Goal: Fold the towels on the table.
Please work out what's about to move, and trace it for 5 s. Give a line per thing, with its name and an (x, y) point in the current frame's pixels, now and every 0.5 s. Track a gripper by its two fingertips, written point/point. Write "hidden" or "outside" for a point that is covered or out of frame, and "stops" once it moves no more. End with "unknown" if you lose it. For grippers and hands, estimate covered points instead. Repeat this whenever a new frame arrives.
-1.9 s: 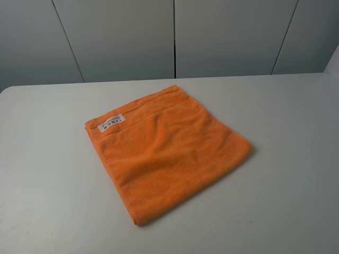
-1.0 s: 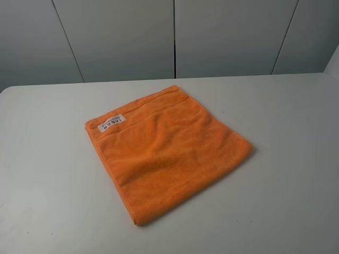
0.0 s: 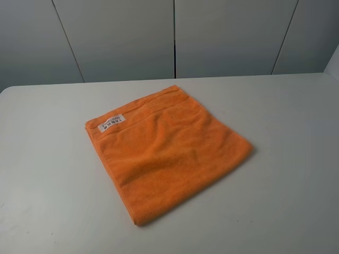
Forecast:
left gripper: outside outside outside (19, 89)/(11, 87) (72, 134)/(53, 128) (111, 169)/(90, 164) (139, 190)/(115, 185) (153, 211)/(129, 204) (154, 219)/(129, 212) (158, 227)/(132, 215) (159, 230)/(133, 215)
right gripper: outside outside outside (326, 102)/(335, 66) (283, 134)/(286, 89) (279, 143)/(271, 101) (276, 155)/(257, 114) (271, 157)/(245, 122) (266, 162)/(238, 129) (258, 161)/(230, 130) (257, 161)/(228, 132)

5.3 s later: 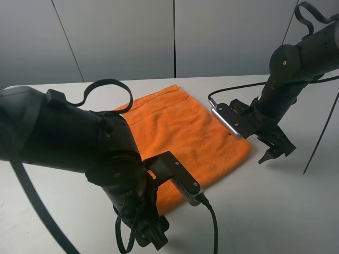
orange towel: (164, 150) (164, 150) (164, 150) (166, 150) (168, 149) (167, 146) (166, 142) (163, 140) (160, 141) (159, 136) (159, 129)
left gripper: (159, 231)/(132, 214) (155, 230)/(130, 213) (154, 230)/(130, 213) (154, 230)/(130, 213) (148, 221)/(136, 213) (137, 211)/(133, 208) (124, 199)/(120, 197) (107, 177)/(103, 175) (91, 169)/(88, 166) (85, 159)/(83, 155) (90, 131)/(88, 126)
right gripper: (259, 163)/(229, 134) (259, 163)/(229, 135) (259, 168)/(229, 140) (252, 163)/(235, 147) (245, 157)/(240, 149) (242, 155)/(240, 147) (239, 152)/(237, 143) (224, 158)/(224, 150) (218, 169)/(219, 161) (212, 158)/(213, 151) (212, 131)/(213, 124)

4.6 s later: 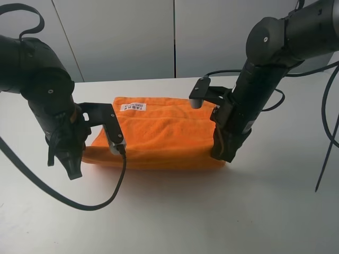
orange towel: (158, 135) (159, 128) (158, 120) (157, 118) (157, 116) (157, 114) stops
left gripper: (85, 158)/(83, 153) (91, 127)/(89, 122) (95, 103)/(93, 98) (98, 98)/(97, 93) (102, 95)/(101, 89) (106, 92)/(104, 87) (108, 93)/(107, 87) (111, 93)/(109, 88) (112, 107)/(109, 92) (109, 109)/(110, 95) (108, 101)/(115, 92)
right gripper: (211, 156)/(212, 150) (212, 128)/(213, 120) (212, 107)/(213, 100) (211, 104)/(212, 97) (210, 104)/(210, 97) (209, 104)/(209, 97) (208, 102)/(208, 95) (208, 101)/(208, 94) (211, 111)/(208, 102) (216, 116)/(207, 108) (234, 90)/(222, 94)

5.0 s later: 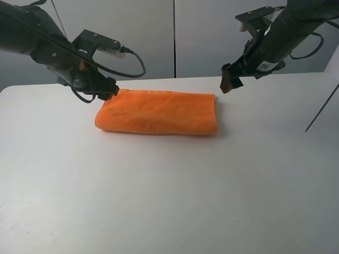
left gripper: (108, 101)/(115, 92) (105, 105)/(80, 96) (111, 119)/(84, 112) (111, 129)/(86, 123) (112, 133)/(86, 127) stops
right gripper: (236, 88)/(224, 93) (240, 84)/(207, 89) (236, 86)/(203, 89) (232, 94)/(200, 95) (227, 106)/(197, 106) (226, 103)/(195, 102) (230, 115)/(198, 112) (228, 126)/(195, 119) (219, 131)/(188, 119) (214, 125)/(184, 110) (208, 120)/(179, 105)

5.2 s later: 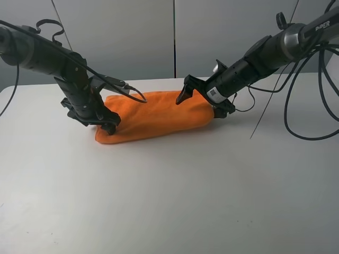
orange towel: (154, 115) (152, 116) (151, 116) (150, 118) (150, 121) (150, 122) (149, 122) (144, 121) (135, 120) (132, 119) (126, 117)
left gripper: (111, 134)/(86, 126) (111, 135)/(86, 126) (110, 135)/(85, 126) (107, 133)/(80, 124) (98, 127)/(70, 118) (102, 126)/(74, 117) (104, 129)/(78, 122) (105, 130)/(79, 123) (105, 130)/(79, 123) (104, 130)/(78, 123) (101, 130)/(75, 122)
right gripper: (206, 119)/(177, 104) (201, 120)/(180, 110) (196, 120)/(184, 115) (194, 121)/(187, 118) (195, 121)/(188, 119) (195, 121)/(188, 120) (195, 121)/(188, 120) (183, 107)/(176, 105) (152, 104)/(145, 103) (136, 107)/(128, 105) (126, 104)/(119, 102)

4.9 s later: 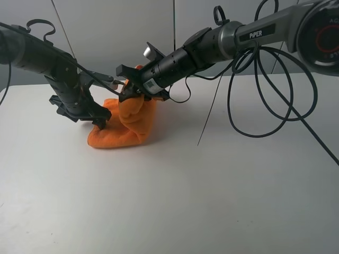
orange towel: (126, 116) (124, 119) (120, 121) (117, 122) (116, 122) (114, 124) (114, 121) stops
left gripper: (101, 130)/(75, 122) (100, 129)/(75, 121) (97, 123)/(70, 114) (85, 103)/(57, 91) (67, 65)/(37, 56) (52, 30)/(26, 23) (46, 19)/(19, 11) (43, 24)/(16, 15) (39, 22)/(9, 11) (38, 21)/(7, 10) (37, 21)/(6, 10)
right gripper: (127, 103)/(119, 101) (123, 111)/(115, 109) (119, 116)/(112, 114) (118, 116)/(110, 114) (117, 117)/(109, 114) (113, 119)/(105, 116) (105, 107)/(76, 91) (133, 99)/(102, 105) (163, 102)/(137, 98) (153, 99)/(127, 92) (136, 94)/(109, 86)

